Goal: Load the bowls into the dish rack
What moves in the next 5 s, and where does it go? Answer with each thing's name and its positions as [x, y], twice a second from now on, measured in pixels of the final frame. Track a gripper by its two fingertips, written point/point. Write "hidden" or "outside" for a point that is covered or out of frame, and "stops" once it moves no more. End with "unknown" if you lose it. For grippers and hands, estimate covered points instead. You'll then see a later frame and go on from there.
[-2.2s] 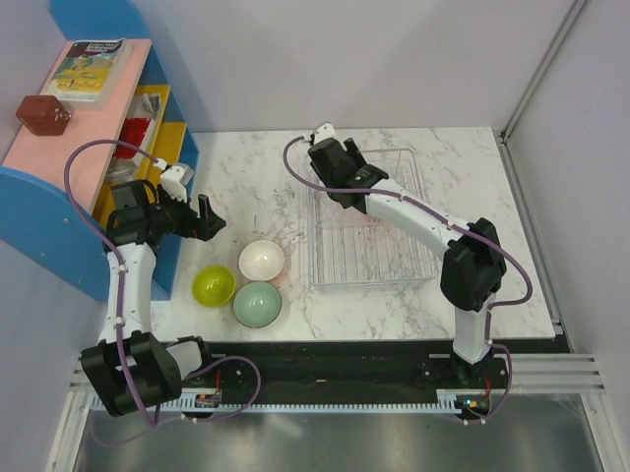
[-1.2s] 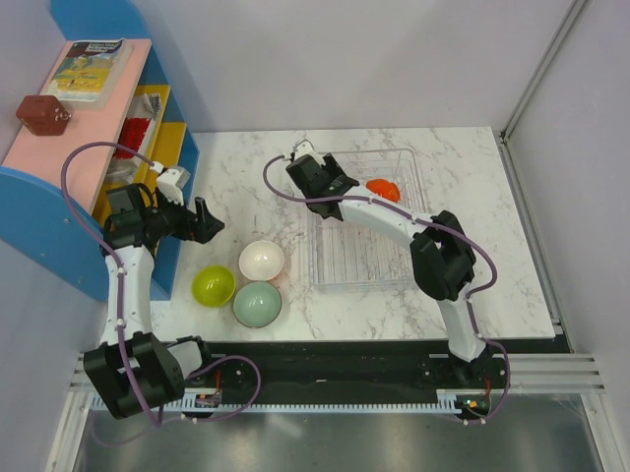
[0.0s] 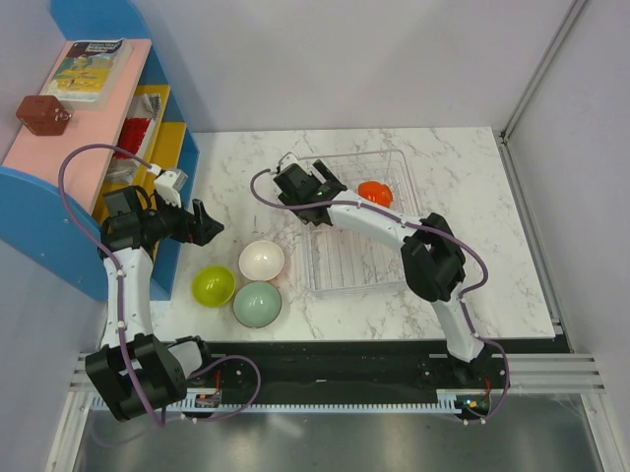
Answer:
clear wire dish rack: [361, 221] [361, 221] [361, 221] [361, 221] [361, 221] [361, 221] [361, 221] [360, 219] [355, 211] [354, 204] [353, 204]
red-orange bowl: hidden [323, 203] [323, 203] [323, 203] [323, 203] [323, 203] [323, 203] [322, 201] [317, 191] [319, 185] [319, 184]
red-orange bowl: [375, 200] hidden [375, 200] [375, 200] [375, 200] [375, 200] [375, 200] [374, 198] [368, 189] stops
robot's left gripper: [197, 217]/[222, 226] [208, 207]/[232, 218] [220, 207]/[243, 219] [248, 205]/[268, 221] [276, 186]/[297, 204] [280, 153]/[303, 170] [279, 152]/[302, 170] [279, 145]/[302, 163] [275, 132]/[297, 151] [280, 124]/[302, 144] [279, 131]/[302, 151]
robot's right gripper: [312, 207]/[336, 186] [322, 187]/[349, 168] [329, 187]/[356, 169] [339, 179]/[366, 161] [406, 167]/[438, 154] [394, 164]/[423, 152] [391, 159]/[420, 149] [394, 156]/[423, 147] [397, 149]/[426, 143] [394, 158]/[424, 152] [395, 145]/[426, 140]

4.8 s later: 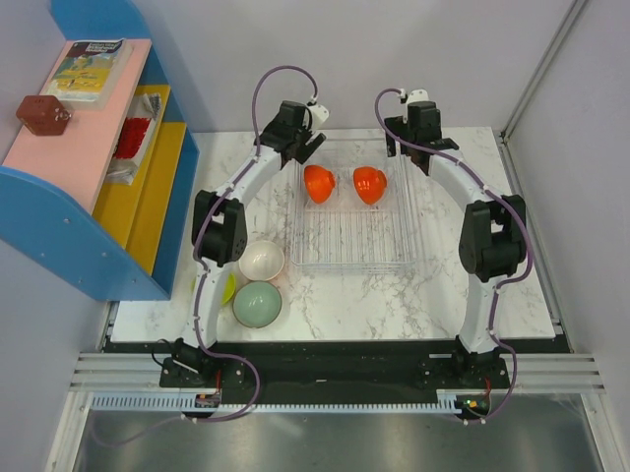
orange bowl with white interior: [262, 261] [262, 261] [262, 261] [262, 261] [262, 261] [260, 260] [261, 249] [264, 233] [266, 228] stops
robot's left gripper: [281, 131]/[303, 150] [277, 126]/[302, 144] [246, 158]/[271, 178] [240, 219]/[258, 242] [242, 221]/[257, 244] [254, 248]/[255, 251] [256, 238]/[256, 238] [262, 215]/[262, 215] stops
robot's right gripper: [395, 145]/[426, 140] [405, 143]/[437, 141] [411, 152]/[442, 150] [410, 153]/[441, 150] [408, 151]/[438, 148] [408, 151]/[440, 147] [405, 148]/[436, 145] [391, 155]/[420, 151] [375, 160]/[403, 158] stops

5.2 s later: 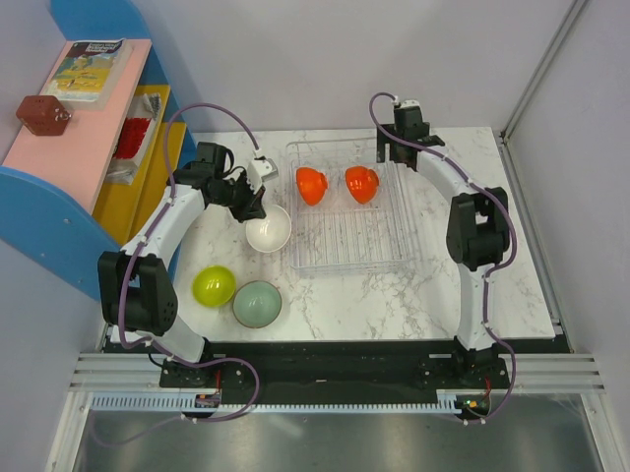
orange bowl with white interior: [268, 228] [276, 218] [307, 201] [321, 198] [325, 200] [328, 201] [330, 200] [331, 199] stops
robot's left gripper: [265, 215]/[265, 215] [274, 203]/[274, 203] [307, 186]/[307, 186] [320, 183]/[320, 183] [325, 186]/[325, 186] [328, 185]/[328, 185] [330, 185]/[330, 185] [331, 183]/[331, 183] stops
robot's right gripper: [385, 155]/[414, 154] [372, 140]/[397, 140] [349, 186]/[361, 189] [336, 198]/[344, 200] [335, 199]/[344, 201] [334, 197]/[341, 201] [334, 196]/[338, 201] [336, 200]/[340, 205] [339, 200]/[342, 205] [344, 196]/[345, 202] [345, 194]/[345, 199]

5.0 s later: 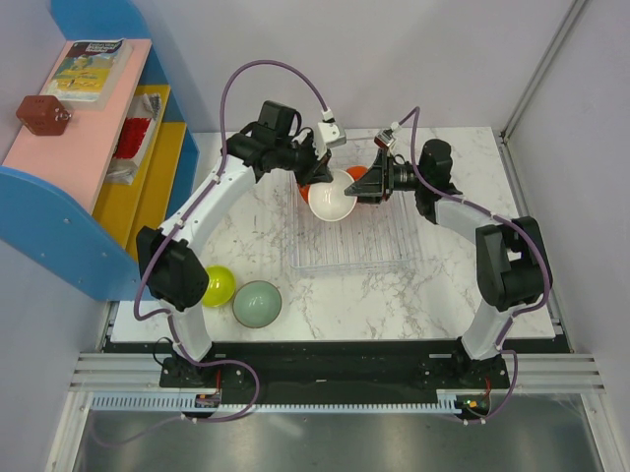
orange bowl with white interior: [333, 195] [333, 198] [338, 202] [364, 201] [382, 202] [382, 207] [379, 212] [376, 216] [376, 221] stops
robot's left gripper: [333, 179]/[333, 179] [332, 181]/[332, 181] [324, 170]/[335, 196] [254, 183]/[274, 207] [237, 206]/[258, 228] [238, 207]/[258, 229] [236, 207]/[256, 228] [236, 208]/[256, 229] [236, 208]/[256, 229] [234, 207]/[255, 228] [232, 218]/[251, 241]
robot's right gripper: [345, 193]/[345, 199] [345, 195]/[345, 200] [345, 200]/[352, 204] [363, 199]/[380, 195] [371, 212]/[390, 199] [374, 214]/[392, 196] [373, 222]/[388, 201] [371, 225]/[383, 204] [371, 239]/[383, 210] [371, 243]/[383, 214] [364, 231]/[380, 202]

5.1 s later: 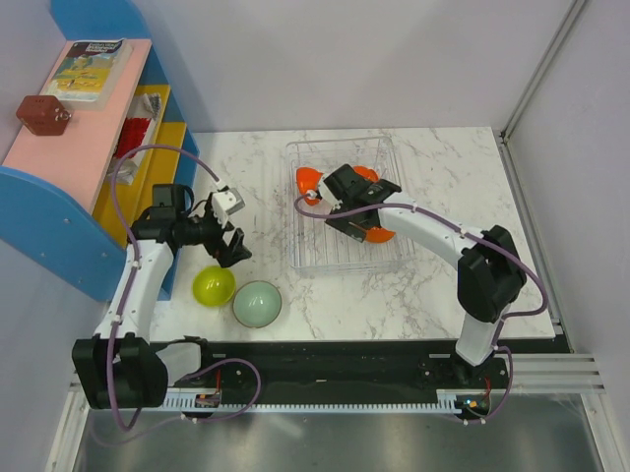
pale green ceramic bowl: [257, 304] [257, 304] [257, 304] [259, 297] [274, 245] [295, 221] [314, 217] [321, 217] stops
robot's left gripper: [234, 228]/[251, 253] [253, 273]/[256, 298] [255, 281]/[256, 291] [259, 288]/[259, 288] [277, 228]/[277, 228] [297, 203]/[297, 203] [316, 197]/[316, 197] [324, 200]/[324, 200] stops
robot's right gripper: [362, 229]/[379, 200] [363, 222]/[382, 193] [366, 215]/[387, 187] [368, 213]/[391, 186] [349, 210]/[373, 192] [334, 213]/[346, 202] [329, 214]/[338, 211] [330, 216]/[337, 214] [336, 221]/[337, 220] [341, 218]/[341, 218] [341, 218]/[341, 218]

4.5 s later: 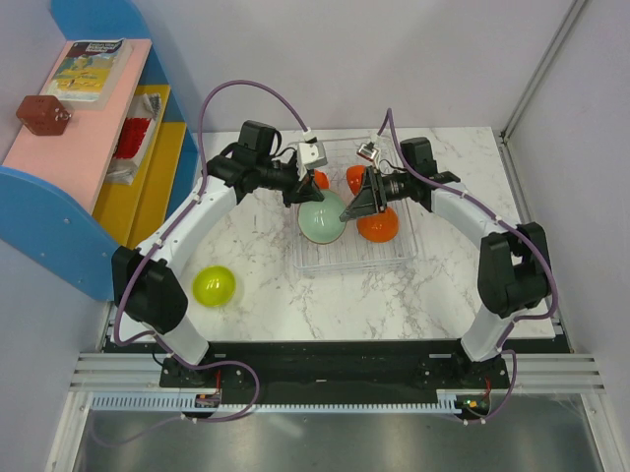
pale green ceramic bowl: [322, 217] [325, 218] [327, 220] [328, 220] [331, 218] [342, 212] [335, 212] hidden hidden hidden hidden
robot's left gripper: [324, 197]/[324, 197] [327, 199]/[327, 199] [329, 202]/[329, 202] [329, 200]/[330, 205] [286, 170]/[296, 198] [217, 209]/[242, 230] [198, 221]/[228, 236] [196, 222]/[226, 236] stops
robot's right gripper: [341, 219]/[341, 219] [341, 218]/[341, 218] [341, 219]/[341, 219] [342, 218]/[341, 218] [340, 215]/[347, 214] [343, 212]/[361, 206] [327, 221]/[346, 203] [326, 229]/[338, 204] [326, 232]/[331, 206] [322, 232]/[324, 205] [320, 234]/[322, 202]

